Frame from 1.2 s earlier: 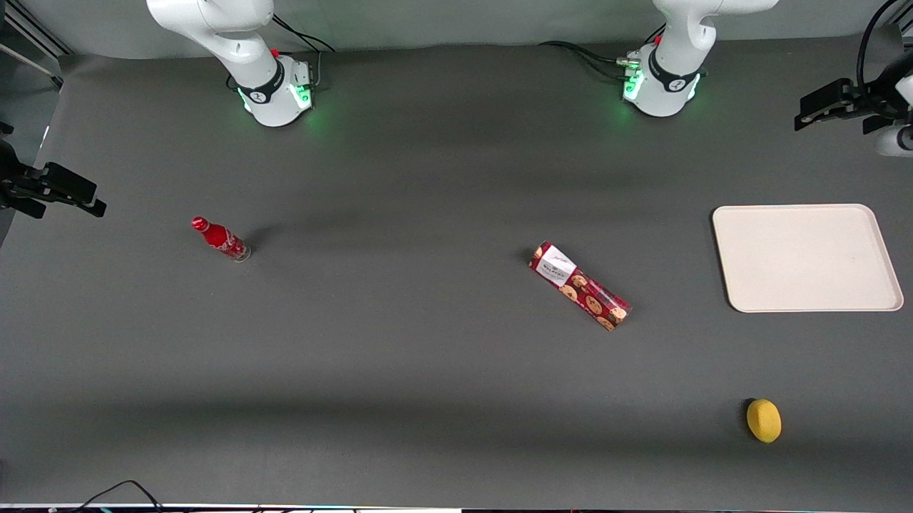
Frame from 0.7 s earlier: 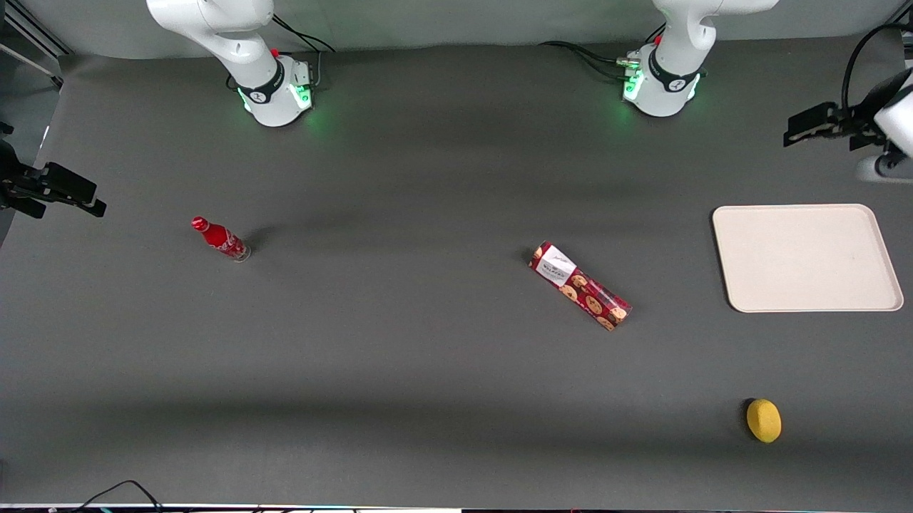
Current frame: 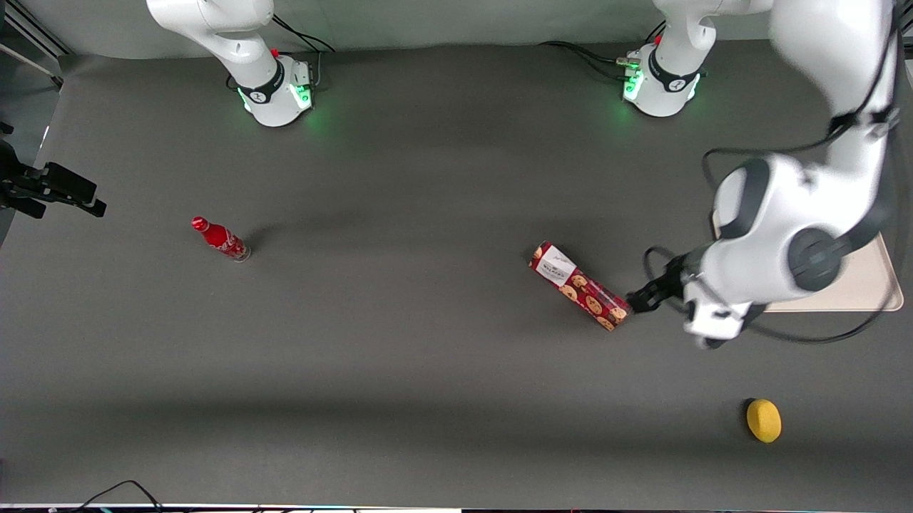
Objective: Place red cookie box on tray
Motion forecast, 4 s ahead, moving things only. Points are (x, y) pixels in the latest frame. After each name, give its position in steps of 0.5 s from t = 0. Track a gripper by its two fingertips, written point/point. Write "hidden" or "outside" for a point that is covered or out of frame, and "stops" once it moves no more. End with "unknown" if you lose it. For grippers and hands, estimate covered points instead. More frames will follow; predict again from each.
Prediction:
red cookie box: (579, 286) (579, 285) (579, 284) (674, 253) (766, 229) (839, 235) (907, 241) (893, 248) (880, 254)
right gripper: (628, 296)/(633, 309) (608, 305)/(604, 319) (604, 298)/(594, 314) (693, 277)/(689, 291) (780, 261)/(780, 274) (844, 263)/(844, 274) (904, 265)/(904, 275) (891, 263)/(890, 272) (883, 261)/(883, 269)

